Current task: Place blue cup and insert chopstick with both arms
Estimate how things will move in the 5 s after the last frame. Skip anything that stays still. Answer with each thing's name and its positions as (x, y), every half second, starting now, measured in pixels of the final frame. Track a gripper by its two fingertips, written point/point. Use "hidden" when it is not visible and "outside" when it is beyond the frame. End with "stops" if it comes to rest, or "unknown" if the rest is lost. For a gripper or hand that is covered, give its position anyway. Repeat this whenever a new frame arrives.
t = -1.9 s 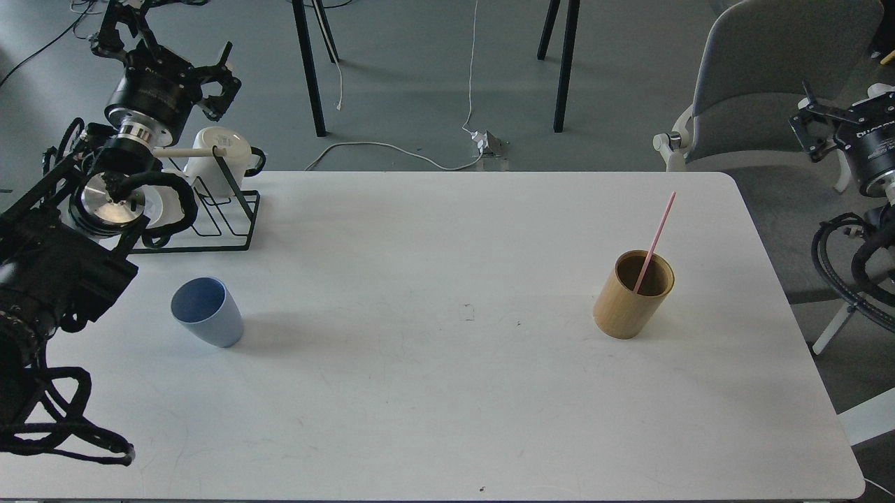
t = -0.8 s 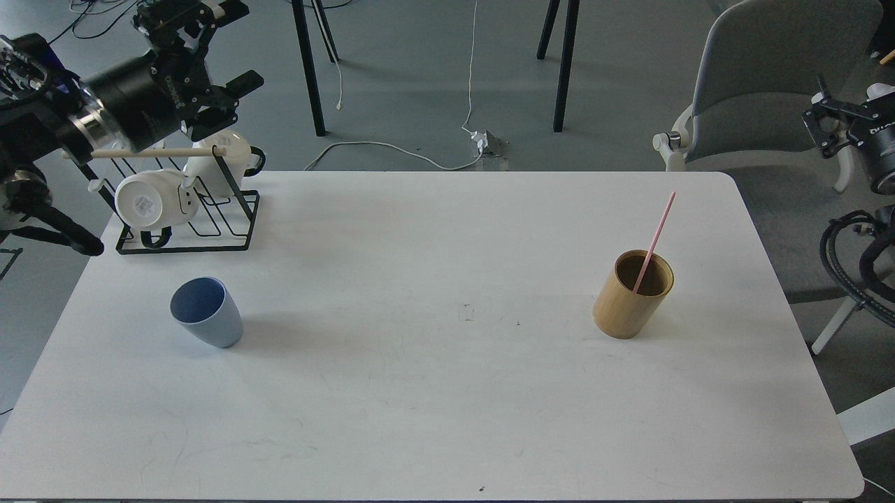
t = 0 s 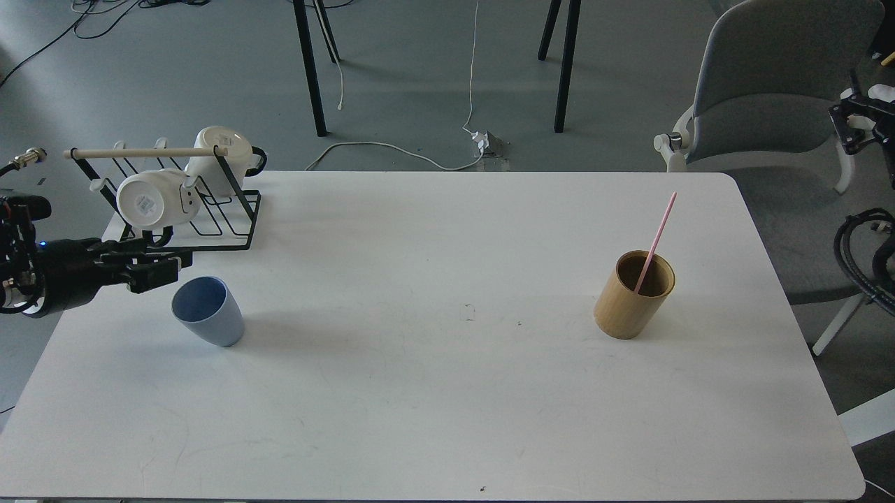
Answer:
blue cup: (208, 312) (208, 312) (208, 312) (225, 281) (376, 239) (491, 292) (501, 308) (493, 311) (489, 314) stops
robot's left gripper: (180, 248)/(140, 238) (177, 278)/(144, 270) (178, 286)/(170, 284) (196, 250)/(196, 250) (373, 204)/(372, 203) (492, 258)/(491, 256) (492, 271)/(490, 268) (485, 276)/(482, 273) (483, 287)/(464, 264) (468, 100)/(428, 122) outside/(386, 29)
robot's right gripper: outside/(860, 59) outside/(878, 45) outside/(878, 44) outside outside outside outside outside outside outside (817, 29)/(807, 89)

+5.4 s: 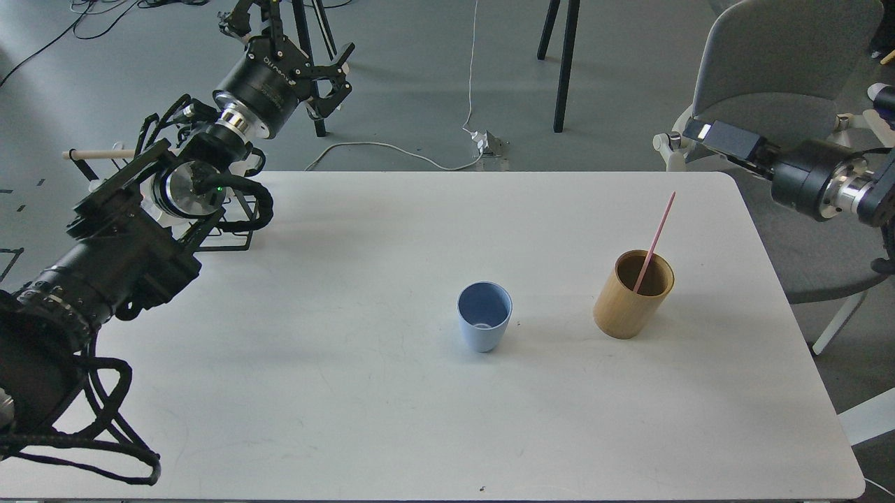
pink chopstick: (649, 258) (649, 258) (649, 258) (649, 258) (648, 249) (651, 236) (649, 186) (585, 156) (491, 218) (480, 253) (482, 268)
robot's left gripper: outside/(353, 48) outside/(353, 53) outside/(349, 54) (293, 0)/(343, 59) outside/(341, 59) (289, 0)/(339, 59) (290, 2)/(339, 60) outside/(331, 58) outside/(329, 58) (280, 10)/(329, 67) (279, 12)/(329, 69)
robot's right gripper: (678, 129)/(717, 144) (632, 198)/(667, 197) (629, 219)/(653, 217) (638, 222)/(653, 220) (649, 219)/(653, 219) (650, 212)/(651, 212) (664, 140)/(664, 140) (554, 101)/(555, 101) (483, 187)/(483, 186) (473, 212)/(478, 210) (479, 209)/(505, 199)

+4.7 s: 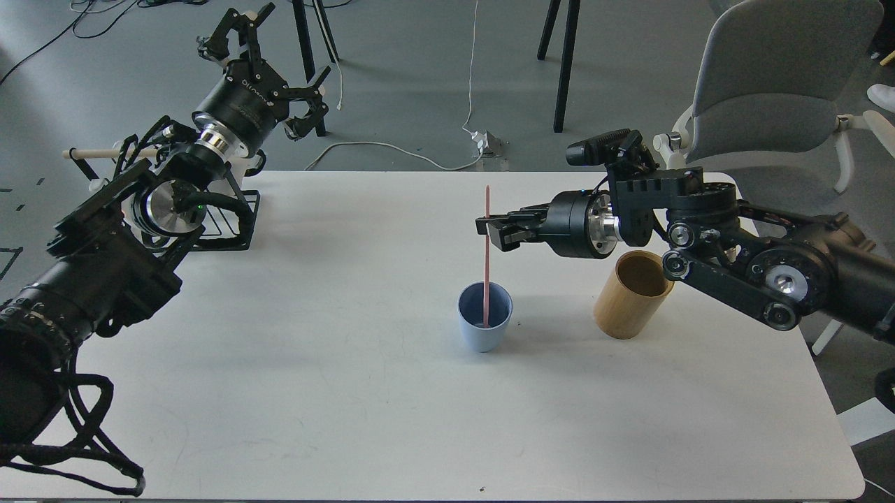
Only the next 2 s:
pink chopstick: (487, 260) (478, 277) stops
robot's left gripper: (279, 11)/(329, 69) (280, 12)/(330, 69) (273, 18)/(322, 74) (242, 3)/(298, 55) unknown
robot's right gripper: (474, 218)/(490, 211) (497, 119)/(543, 114) outside/(645, 55) outside/(754, 43) unknown

